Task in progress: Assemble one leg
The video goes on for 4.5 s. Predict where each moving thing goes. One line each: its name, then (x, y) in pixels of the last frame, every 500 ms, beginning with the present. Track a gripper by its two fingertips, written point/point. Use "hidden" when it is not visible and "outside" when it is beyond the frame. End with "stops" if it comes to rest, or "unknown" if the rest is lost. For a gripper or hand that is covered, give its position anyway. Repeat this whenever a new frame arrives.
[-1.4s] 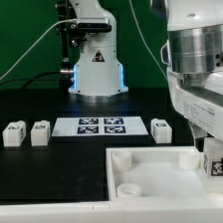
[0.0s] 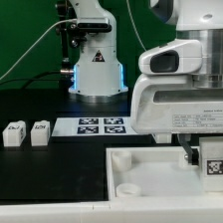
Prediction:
gripper: (197, 164)/outside (204, 161)/outside (214, 161)/(219, 170) (212, 156)/(221, 175) (200, 160)/outside (189, 165)/outside (200, 165)/outside (202, 163)/(221, 169) (207, 160)/(213, 169) (208, 159)/(209, 169)

